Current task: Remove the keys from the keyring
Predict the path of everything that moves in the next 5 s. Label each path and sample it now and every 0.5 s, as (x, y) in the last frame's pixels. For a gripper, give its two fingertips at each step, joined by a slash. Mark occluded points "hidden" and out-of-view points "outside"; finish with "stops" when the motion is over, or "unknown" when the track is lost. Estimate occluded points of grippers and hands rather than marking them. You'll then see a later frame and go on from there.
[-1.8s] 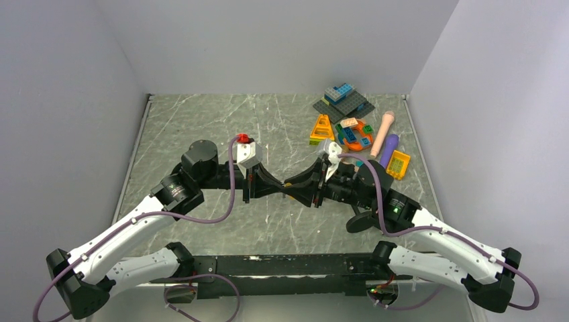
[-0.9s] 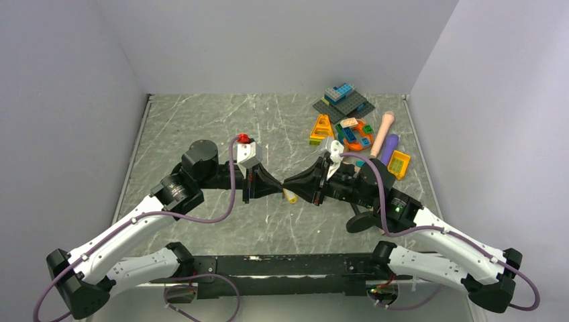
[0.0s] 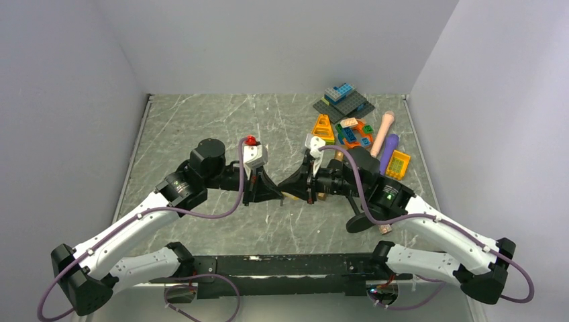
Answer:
yellow key tag with ring: (290, 196) (289, 199) (290, 202) (290, 206) (289, 216) (290, 202) (291, 191) hidden hidden hidden hidden
small metal key: (282, 201) (279, 205) (278, 210) (277, 216) (278, 225) (282, 215) (284, 207) (282, 208) (279, 215) stops
robot's left gripper: (284, 196)/(284, 196) (281, 201)/(281, 201) (281, 204)/(281, 204) (280, 211)/(280, 211) (279, 219)/(279, 219) (285, 204)/(285, 204) (285, 201)/(285, 201) (284, 204)/(284, 204) (281, 210)/(281, 210) (280, 215)/(280, 215) (282, 216)/(282, 216)
robot's right gripper: (277, 187)/(277, 186) (275, 192)/(275, 192) (275, 194)/(275, 194) (275, 201)/(275, 201) (275, 211)/(280, 189) (286, 199)/(292, 181) (283, 196)/(286, 186) (282, 198)/(282, 198) (280, 205)/(280, 205) (279, 210)/(279, 210) (280, 210)/(280, 210)

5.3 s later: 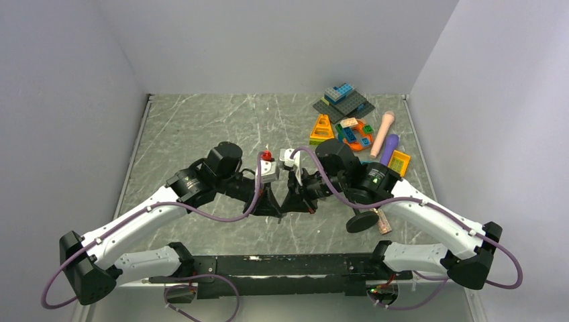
yellow key tag with ring: hidden (289, 197) (286, 184) (283, 174) (282, 172) (279, 172) (279, 171) (278, 170) (277, 172) (278, 176) (281, 183)
small metal key: (280, 219) (283, 208) (283, 193) (281, 184) (280, 183) (279, 184) (281, 188) (283, 189) (283, 191) (284, 196) (285, 202)
robot's left gripper: (282, 215)/(282, 215) (286, 209)/(286, 209) (283, 186)/(283, 186) (280, 178)/(280, 178) (280, 178)/(280, 178) (279, 179)/(279, 179) (280, 182)/(280, 182) (282, 185)/(282, 185) (282, 187)/(282, 187) (284, 191)/(284, 191) (285, 196)/(285, 196)
robot's right gripper: (281, 210)/(281, 210) (275, 210)/(285, 187) (299, 192)/(310, 173) (281, 187)/(286, 178) (278, 183)/(284, 175) (280, 182)/(285, 174) (278, 181)/(282, 174) (279, 178)/(280, 177) (280, 179)/(280, 178) (282, 184)/(282, 183) (286, 190)/(286, 190)

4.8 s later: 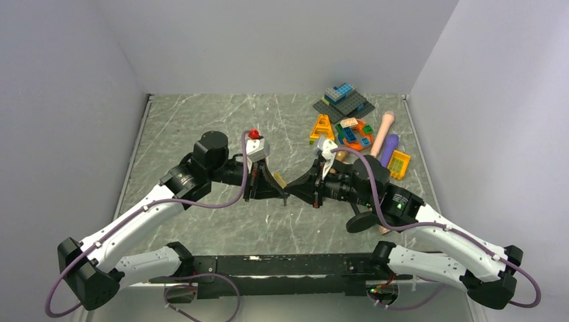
yellow key tag with ring: (280, 181) (283, 185) (284, 187) (283, 186) (284, 187) (284, 187) (288, 188) (290, 187) (293, 183) (290, 183) (285, 181)
robot's left gripper: (285, 195)/(285, 195) (286, 197)/(286, 197) (286, 198)/(286, 198) (285, 198)/(285, 198) (285, 198)/(285, 198) (284, 197)/(284, 197) (285, 192)/(285, 194) (284, 187)/(285, 194) (275, 174)/(277, 198) (270, 170)/(272, 199) (276, 178)/(276, 201)

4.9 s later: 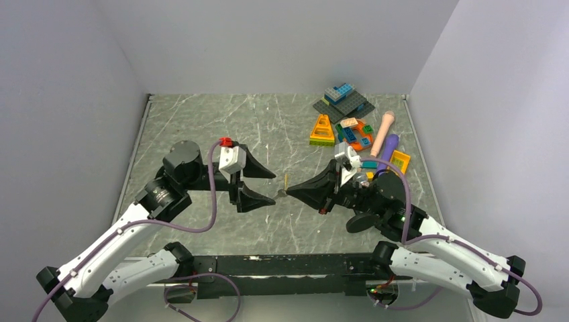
robot's left gripper: (275, 177)/(275, 201) (279, 188)/(278, 199) (279, 190)/(279, 197) (279, 196)/(279, 196) (281, 201)/(281, 201) (282, 202)/(282, 202) (282, 202)/(282, 202) (283, 196)/(282, 207) (283, 193)/(282, 208) stops

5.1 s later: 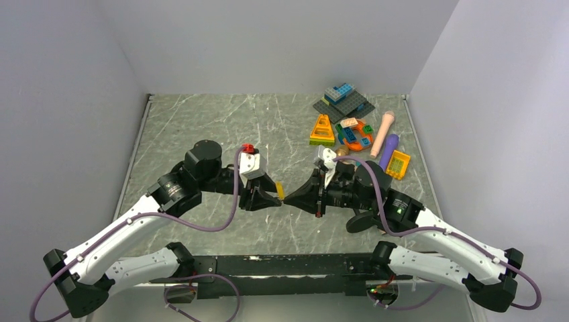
yellow key tag with ring: (280, 191) (282, 189) (282, 187) (265, 166) (260, 158) (260, 157) (258, 157) (255, 153) (247, 153) (253, 150) (263, 160)
small metal key: (276, 200) (276, 199) (271, 191) (255, 174) (250, 168) (249, 168) (250, 168) (250, 168) (250, 167) (254, 168) (262, 177)
robot's left gripper: (281, 191)/(281, 203) (281, 197)/(281, 197) (276, 188)/(276, 188) (261, 166)/(261, 166) (256, 158)/(256, 158) (255, 158)/(255, 158) (256, 159)/(256, 159) (256, 159)/(256, 159) (256, 159)/(256, 159) (262, 158)/(262, 158) (271, 171)/(271, 171)
robot's right gripper: (284, 199)/(284, 199) (283, 198)/(283, 198) (284, 197)/(289, 184) (279, 182)/(282, 171) (259, 176)/(261, 167) (256, 173)/(258, 164) (258, 169)/(260, 161) (257, 162)/(259, 156) (256, 156)/(256, 156) (260, 154)/(260, 154) (269, 168)/(269, 168)

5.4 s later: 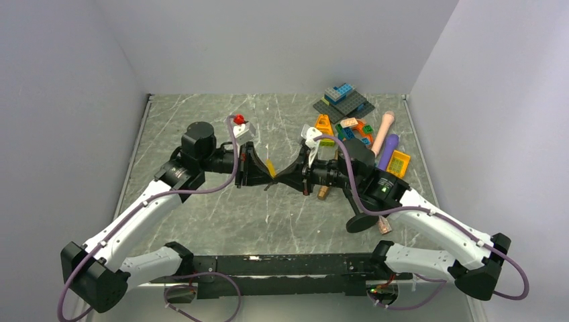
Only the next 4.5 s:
yellow key tag with ring: (271, 169) (281, 181) (288, 187) hidden hidden hidden hidden (256, 154) (259, 166) (259, 167)
small metal key: (269, 186) (277, 197) (280, 203) (284, 212) hidden hidden hidden hidden hidden hidden
robot's left gripper: (277, 181)/(277, 181) (285, 196)/(285, 196) (289, 201)/(289, 201) (293, 209)/(293, 209) (290, 199)/(290, 199) (265, 163)/(265, 163) (242, 148)/(242, 148) (236, 145)/(236, 145) (233, 143)/(233, 143) (222, 140)/(222, 140)
robot's right gripper: (275, 177)/(275, 177) (284, 191)/(284, 191) (290, 194)/(290, 194) (299, 201)/(299, 201) (299, 197)/(299, 197) (297, 182)/(297, 182) (279, 163)/(280, 163) (256, 147)/(265, 147) (270, 149)/(285, 149) (288, 173)/(304, 172)

